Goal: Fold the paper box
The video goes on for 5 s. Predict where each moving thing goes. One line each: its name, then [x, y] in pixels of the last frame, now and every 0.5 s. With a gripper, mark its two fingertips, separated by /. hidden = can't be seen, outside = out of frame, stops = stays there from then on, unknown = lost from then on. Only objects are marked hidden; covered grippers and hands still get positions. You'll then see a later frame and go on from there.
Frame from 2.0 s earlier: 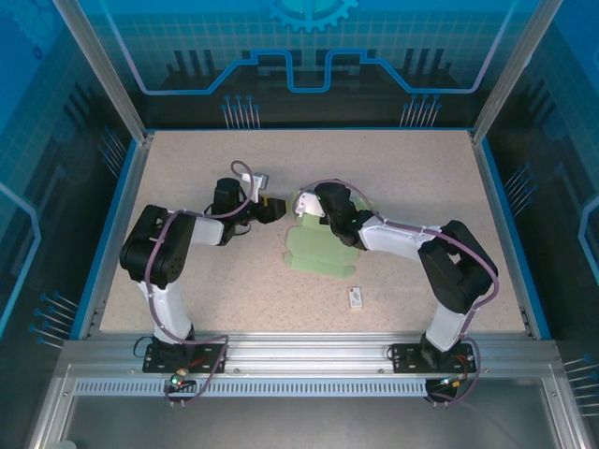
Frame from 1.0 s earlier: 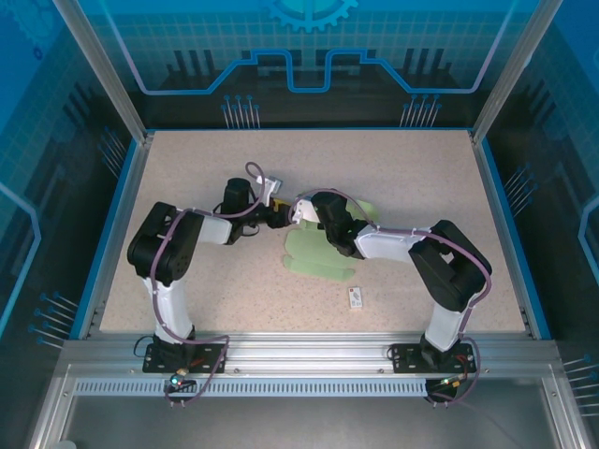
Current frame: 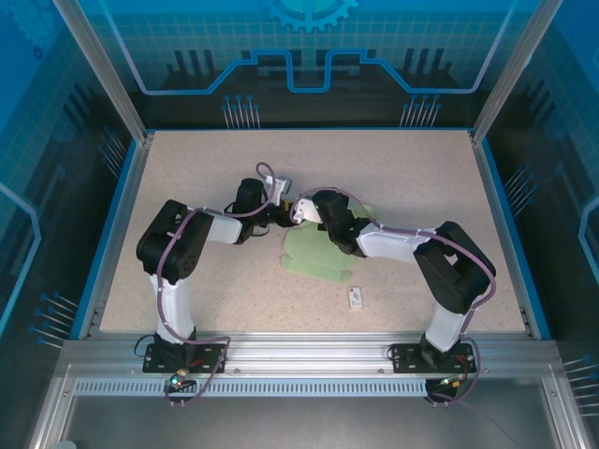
light green paper box: [325, 237] [324, 236] [324, 235] [322, 242] [321, 247] [316, 247] [314, 246] [313, 245] [314, 246] [311, 246] [307, 244]
robot's left gripper: [297, 207]/[308, 211] [300, 207]/[309, 209] [300, 205]/[310, 207] [298, 207]/[310, 211] [299, 211]/[309, 215] [298, 210]/[304, 213] [293, 208]/[297, 209] [293, 207]/[297, 209] [287, 212]/[298, 216] [286, 218]/[295, 221] [285, 213]/[289, 213]

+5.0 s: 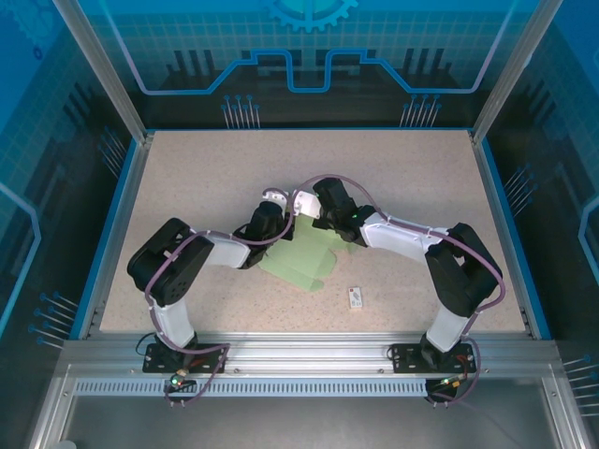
robot's left gripper: [285, 212]/[289, 213] [286, 212]/[292, 213] [286, 211]/[299, 215] [285, 202]/[299, 207] [292, 202]/[299, 204] [291, 203]/[294, 204] [291, 203]/[295, 204] [284, 204]/[298, 208] [283, 212]/[298, 217] [289, 218]/[299, 222] [292, 218]/[300, 221]

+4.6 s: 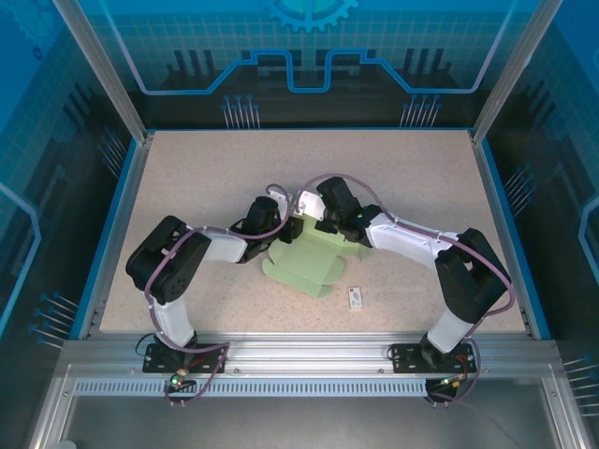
robot's left gripper: [290, 218]/[300, 222] [293, 218]/[300, 220] [293, 214]/[296, 214] [290, 214]/[300, 217] [291, 211]/[302, 214] [292, 204]/[304, 208] [297, 204]/[303, 206] [297, 205]/[300, 206] [295, 207]/[303, 209] [292, 210]/[305, 215] [291, 216]/[305, 222]

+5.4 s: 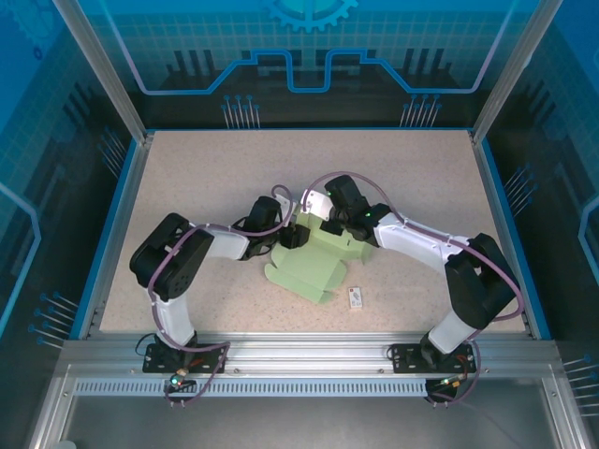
robot's left gripper: [292, 226]/[307, 232] [298, 220]/[308, 225] [298, 218]/[304, 220] [296, 215]/[299, 216] [295, 215]/[297, 216] [293, 216]/[302, 219] [294, 207]/[305, 212] [298, 204]/[304, 207] [297, 200]/[301, 202] [294, 204]/[303, 207] [295, 206]/[306, 211]

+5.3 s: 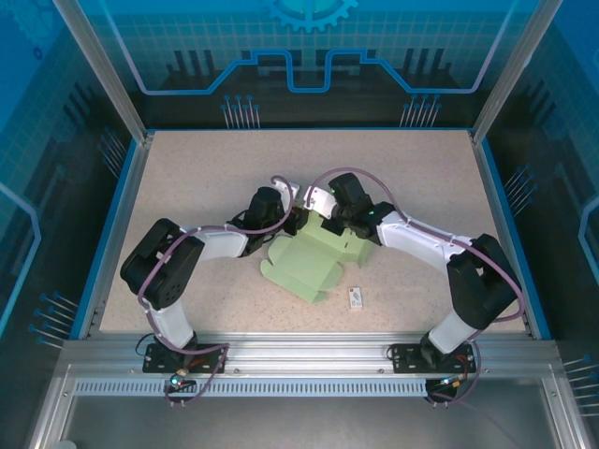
robot's left gripper: [297, 208]/[305, 211] [302, 208]/[307, 210] [301, 205]/[303, 206] [294, 206]/[296, 206] [291, 203]/[293, 203] [292, 201]/[294, 202] [291, 203]/[292, 204] [289, 203]/[290, 204] [290, 202]/[291, 203] [294, 203]/[296, 204] [299, 206]/[301, 208]
robot's right gripper: [324, 210]/[324, 209] [325, 210]/[325, 210] [322, 205]/[322, 205] [323, 209]/[328, 201] [327, 210]/[342, 195] [334, 214]/[347, 208] [332, 219]/[345, 215] [330, 211]/[342, 211] [331, 209]/[344, 210] [337, 208]/[355, 203] [321, 189]/[335, 185]

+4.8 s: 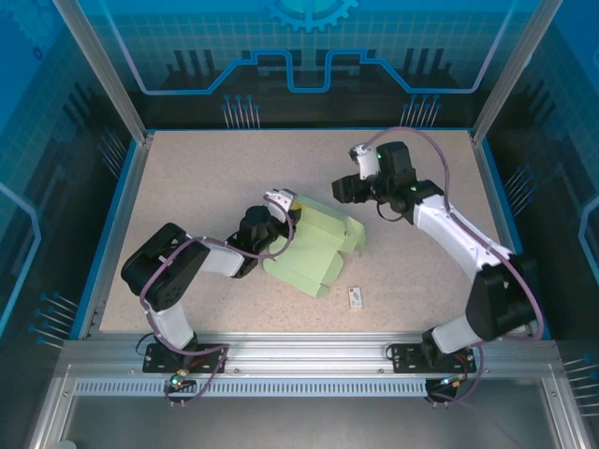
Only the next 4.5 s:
light green paper box: [311, 245] [312, 254] [312, 256] [311, 257] [311, 258] [310, 259] [309, 258] [307, 251] stops
robot's left gripper: [297, 205]/[299, 206] [301, 213]/[303, 214] [301, 215]/[303, 217] [300, 216]/[303, 218] [299, 219]/[303, 221] [299, 218]/[304, 221] [300, 218]/[301, 219] [289, 212]/[291, 213] [287, 208]/[289, 209] [285, 208]/[287, 209]
robot's right gripper: [334, 187]/[350, 182] [309, 196]/[322, 192] [305, 200]/[317, 196] [302, 209]/[314, 205] [302, 212]/[313, 210] [302, 213]/[313, 210] [304, 212]/[316, 209] [329, 202]/[347, 196] [327, 227]/[344, 221] [319, 224]/[333, 221]

